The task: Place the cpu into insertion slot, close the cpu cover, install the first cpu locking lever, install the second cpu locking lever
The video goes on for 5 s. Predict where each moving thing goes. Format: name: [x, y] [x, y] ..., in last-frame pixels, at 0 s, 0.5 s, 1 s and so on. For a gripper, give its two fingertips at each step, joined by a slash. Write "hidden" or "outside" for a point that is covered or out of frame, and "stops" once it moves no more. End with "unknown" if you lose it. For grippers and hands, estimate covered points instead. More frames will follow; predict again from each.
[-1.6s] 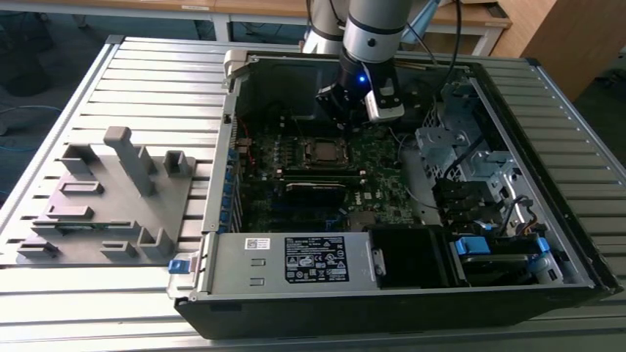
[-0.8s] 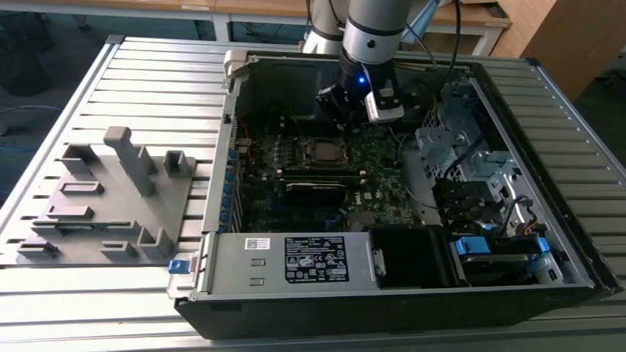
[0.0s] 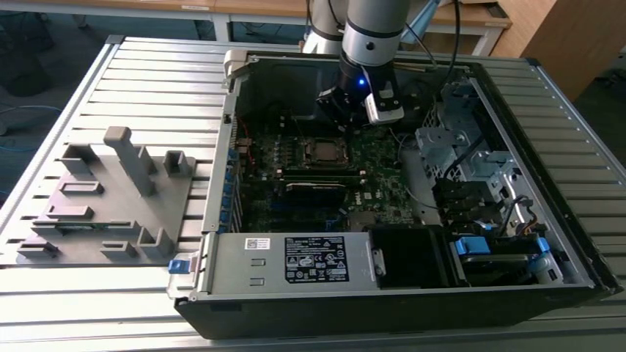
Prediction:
gripper: [349, 140]/[349, 140] [349, 141]/[349, 141] [349, 141]/[349, 141] [350, 142]/[350, 142] [350, 144]/[350, 144] [350, 144]/[350, 144] [347, 145]/[347, 145] [340, 145]/[340, 145] [335, 145]/[335, 145] stops

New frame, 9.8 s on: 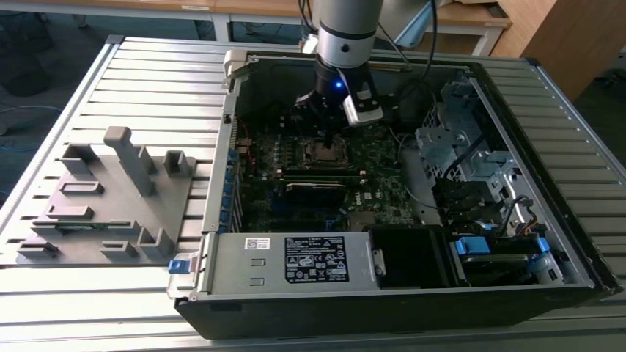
gripper: [330, 145]/[329, 145] [329, 146]/[328, 146] [326, 146]/[326, 146] [323, 147]/[323, 147] [321, 148]/[321, 148] [318, 150]/[318, 150] [317, 151]/[317, 151] [315, 152]/[315, 152] [311, 152]/[311, 152] stops

